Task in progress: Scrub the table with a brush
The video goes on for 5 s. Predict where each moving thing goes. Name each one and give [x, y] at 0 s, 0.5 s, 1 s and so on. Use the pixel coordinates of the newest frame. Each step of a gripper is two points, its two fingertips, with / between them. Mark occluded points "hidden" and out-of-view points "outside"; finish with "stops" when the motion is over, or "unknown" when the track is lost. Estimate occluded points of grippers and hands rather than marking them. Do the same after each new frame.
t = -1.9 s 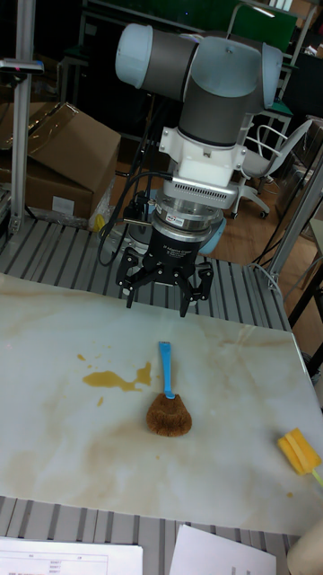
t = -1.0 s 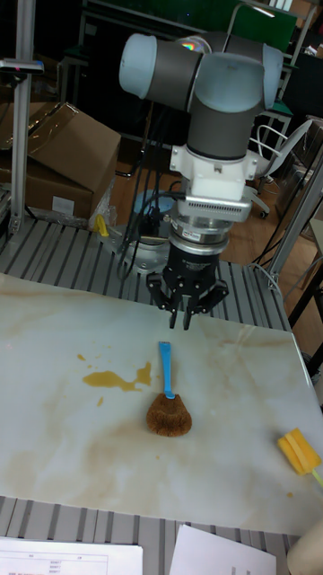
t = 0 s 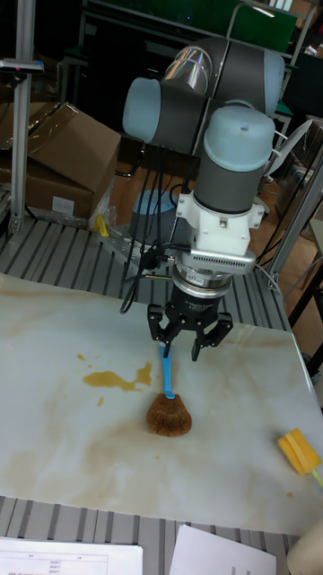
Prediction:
brown brush with blue handle: [169, 401] [169, 401] [169, 401] [169, 401] [169, 401] [169, 401] [169, 401] [169, 401] [166, 399] [163, 395] [166, 386]
black two-finger gripper: [166, 357]/[194, 360] [148, 370]/[174, 375] [143, 387]/[168, 392] [150, 391]/[175, 396] [159, 390]/[183, 395] [163, 381]/[187, 385] [160, 379]/[184, 383] [157, 376]/[181, 380] [156, 374]/[176, 377] [156, 371]/[170, 373] [159, 363]/[170, 365]

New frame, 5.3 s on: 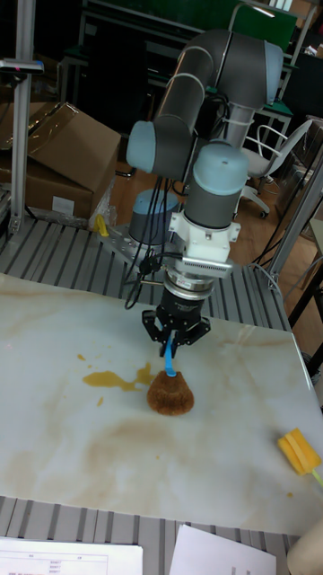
brown brush with blue handle: [170, 379] [156, 360] [143, 348] [135, 336] [132, 324] [130, 322] [129, 320] [133, 321] [133, 326] [128, 338] [123, 349]
black two-finger gripper: [162, 357]/[173, 358] [149, 338]/[160, 340] [131, 327]/[141, 327] [120, 315]/[129, 314] [114, 303]/[123, 302] [112, 301]/[121, 300] [110, 300]/[119, 298] [115, 302]/[124, 300] [116, 307]/[126, 305] [112, 316]/[122, 315] [107, 326]/[117, 325]

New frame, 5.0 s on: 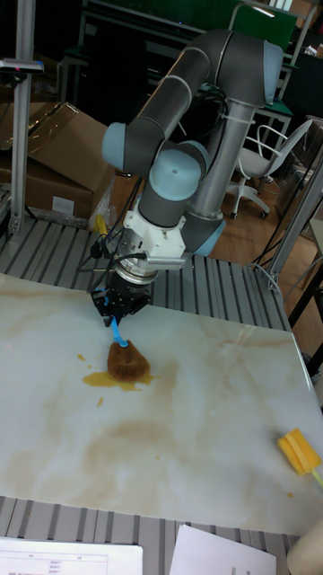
brown brush with blue handle: [123, 349] [131, 350] [139, 351] [135, 352] [116, 351] [96, 351] [103, 343] [99, 332] [88, 327] [91, 336] [93, 345]
black two-finger gripper: [107, 326]/[117, 325] [114, 328]/[124, 326] [122, 329]/[131, 328] [117, 331]/[126, 329] [94, 332]/[103, 329] [71, 333]/[79, 329] [78, 325]/[86, 321] [74, 314]/[82, 310] [63, 308]/[71, 304] [65, 316]/[72, 311] [66, 324]/[74, 319]

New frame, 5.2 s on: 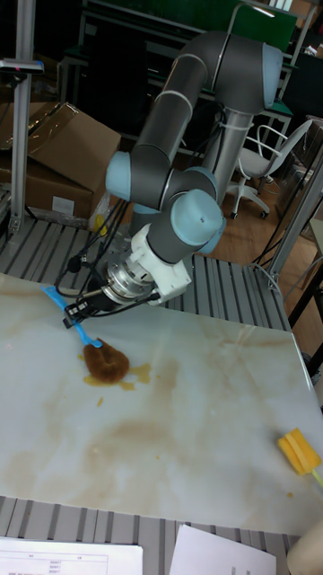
brown brush with blue handle: [94, 348] [103, 347] [112, 347] [98, 350] [84, 354] [76, 356] [92, 349] [108, 342] [112, 346] [115, 350] [120, 352]
black two-finger gripper: [67, 327]/[74, 322] [75, 329]/[82, 324] [84, 331]/[90, 326] [68, 334]/[74, 329] [52, 338]/[58, 332] [43, 339]/[49, 333] [61, 332]/[67, 326] [79, 324]/[84, 319] [81, 330]/[87, 325] [84, 335]/[89, 330] [89, 339]/[94, 333]

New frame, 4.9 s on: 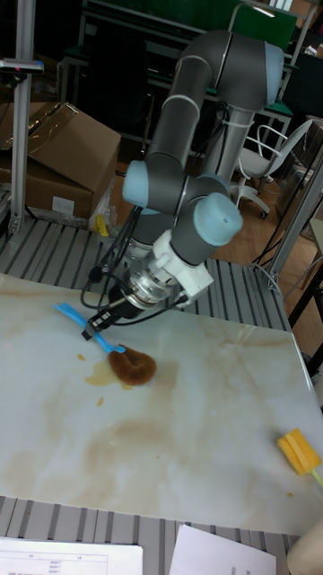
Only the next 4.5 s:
brown brush with blue handle: [118, 353] [129, 351] [111, 345] [83, 341] [69, 347] [75, 352] [80, 357] [88, 362] [99, 367] [108, 371]
black two-finger gripper: [86, 340]/[91, 334] [98, 336]/[103, 330] [80, 330]/[85, 325] [49, 329]/[54, 323] [33, 335]/[39, 329] [39, 340]/[45, 334] [45, 345]/[51, 339] [54, 350]/[59, 344] [66, 354]/[71, 348] [75, 358]/[80, 352]

